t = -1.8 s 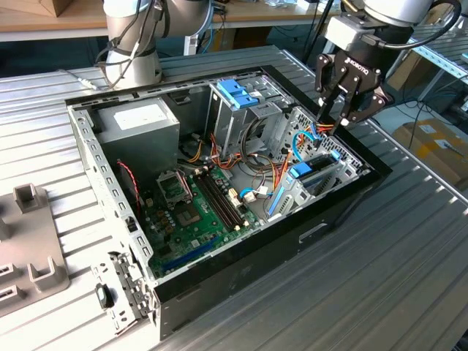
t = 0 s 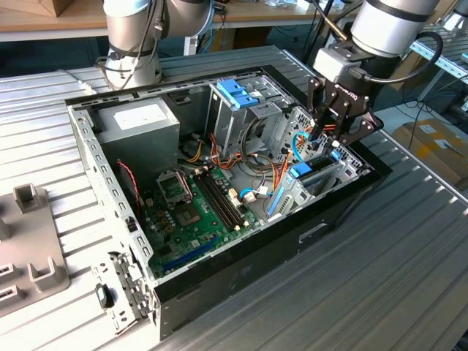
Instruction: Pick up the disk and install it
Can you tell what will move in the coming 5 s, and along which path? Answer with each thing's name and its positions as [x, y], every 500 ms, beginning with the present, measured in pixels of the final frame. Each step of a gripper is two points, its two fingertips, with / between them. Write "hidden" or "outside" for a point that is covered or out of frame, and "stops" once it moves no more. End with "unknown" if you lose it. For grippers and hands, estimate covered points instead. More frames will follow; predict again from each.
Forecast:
gripper: [316, 138]/[329, 150] [316, 138]/[329, 150] [321, 143]/[323, 145] [321, 143]/[323, 145] [321, 143]/[323, 146] [322, 144]/[324, 146] [323, 146]/[325, 148] [321, 148]/[324, 150] stops

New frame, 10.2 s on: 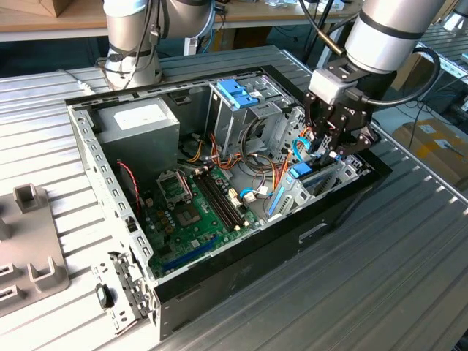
gripper: [317, 148]/[327, 158] [321, 141]/[332, 150] [324, 135]/[335, 145] stops

